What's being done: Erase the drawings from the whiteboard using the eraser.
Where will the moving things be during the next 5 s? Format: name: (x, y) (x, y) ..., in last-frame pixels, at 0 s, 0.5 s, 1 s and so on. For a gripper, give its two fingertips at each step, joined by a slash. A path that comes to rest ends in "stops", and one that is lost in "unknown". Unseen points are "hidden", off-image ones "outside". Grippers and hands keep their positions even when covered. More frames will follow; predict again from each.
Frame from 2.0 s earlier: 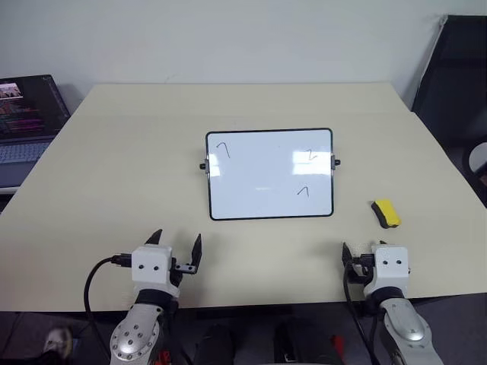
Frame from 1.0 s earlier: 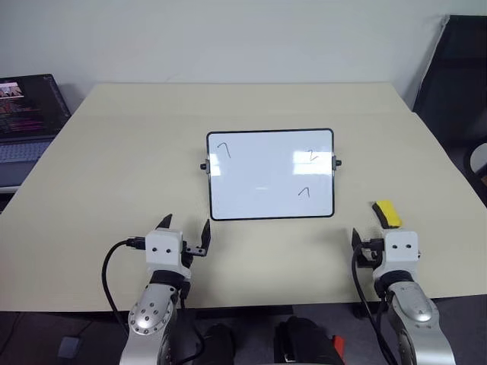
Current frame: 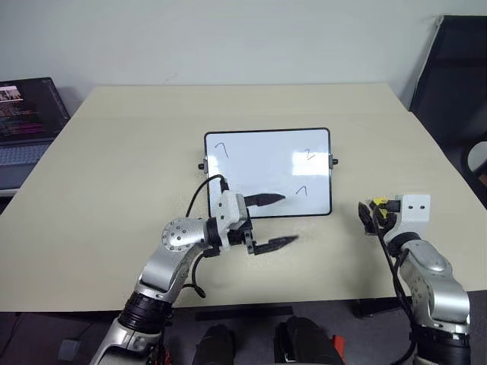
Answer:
yellow and black eraser: (386, 214) (386, 214) (386, 214) (386, 214) (385, 211) (371, 188) (333, 154) (319, 147) (316, 160) (323, 171) (321, 170)
left gripper: (285, 197)/(298, 236) (293, 209)/(301, 251) (291, 210)/(300, 251) (291, 209)/(300, 250) (289, 209)/(298, 249) (268, 176)/(286, 208) (262, 168)/(281, 196) (259, 168)/(279, 195) (257, 168)/(276, 195) stops
right gripper: (359, 202)/(396, 202) (362, 201)/(397, 205) (362, 203)/(397, 207) (365, 205)/(394, 207) (372, 205)/(393, 205) (358, 182)/(379, 182) (321, 151)/(342, 150) (307, 144)/(328, 142) (304, 157)/(325, 155) (310, 168)/(331, 166) (308, 167)/(329, 165)

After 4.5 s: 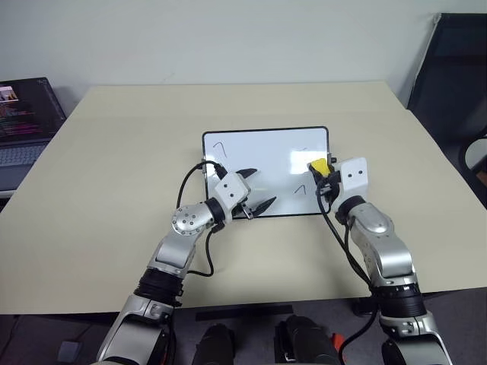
yellow and black eraser: (323, 171) (321, 170) (319, 169) (320, 170) (309, 174) (303, 182) (314, 202) (304, 189) (312, 193) (309, 194) (294, 187)
left gripper: (257, 170)/(276, 197) (255, 169)/(274, 196) (253, 169)/(273, 196) (252, 170)/(272, 197) (255, 177)/(274, 205) (257, 182)/(276, 211) (259, 181)/(277, 209) (260, 180)/(278, 208) (258, 180)/(276, 208) stops
right gripper: (310, 168)/(331, 166) (308, 167)/(329, 165) (306, 166)/(327, 163) (307, 168)/(328, 164) (297, 174)/(315, 167) (292, 183)/(308, 173) (303, 203)/(318, 192) (293, 190)/(308, 180) (301, 195)/(317, 184) (298, 196)/(313, 185) (285, 189)/(299, 178)

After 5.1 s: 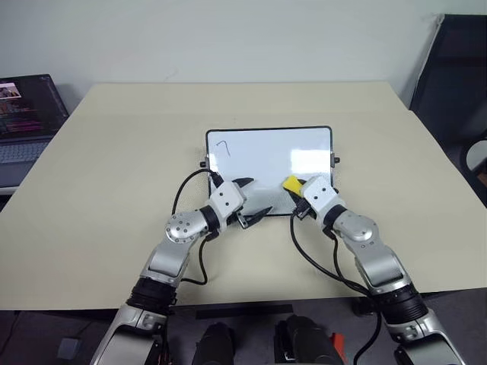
yellow and black eraser: (297, 189) (309, 193) (315, 187) (269, 161) (229, 141) (220, 144) (220, 147) (227, 149) (241, 156) (253, 163) (294, 169)
left gripper: (253, 179)/(272, 206) (252, 176)/(272, 204) (241, 166)/(263, 192) (214, 165)/(241, 185) (192, 164)/(223, 180) (195, 161)/(226, 178) (197, 163)/(227, 180) (199, 162)/(229, 180) (201, 161)/(231, 178) (201, 162)/(231, 179) (230, 167)/(256, 189)
right gripper: (287, 191)/(301, 179) (298, 195)/(313, 184) (304, 189)/(320, 178) (259, 164)/(273, 151) (221, 145)/(233, 130) (212, 150)/(224, 135) (212, 152)/(224, 138) (219, 154)/(232, 140) (233, 161)/(245, 147) (244, 167)/(257, 154) (284, 171)/(300, 159)

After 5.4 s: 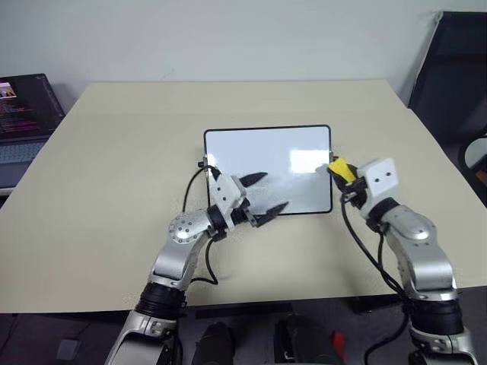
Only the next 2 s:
yellow and black eraser: (343, 173) (375, 201) (377, 211) stops
left gripper: (267, 173)/(288, 202) (294, 200)/(306, 235) (299, 211)/(305, 247) (295, 212)/(302, 247) (290, 211)/(298, 246)
right gripper: (331, 173)/(350, 164) (363, 199)/(382, 192) (365, 208)/(385, 201) (361, 206)/(384, 200) (360, 203)/(389, 199)

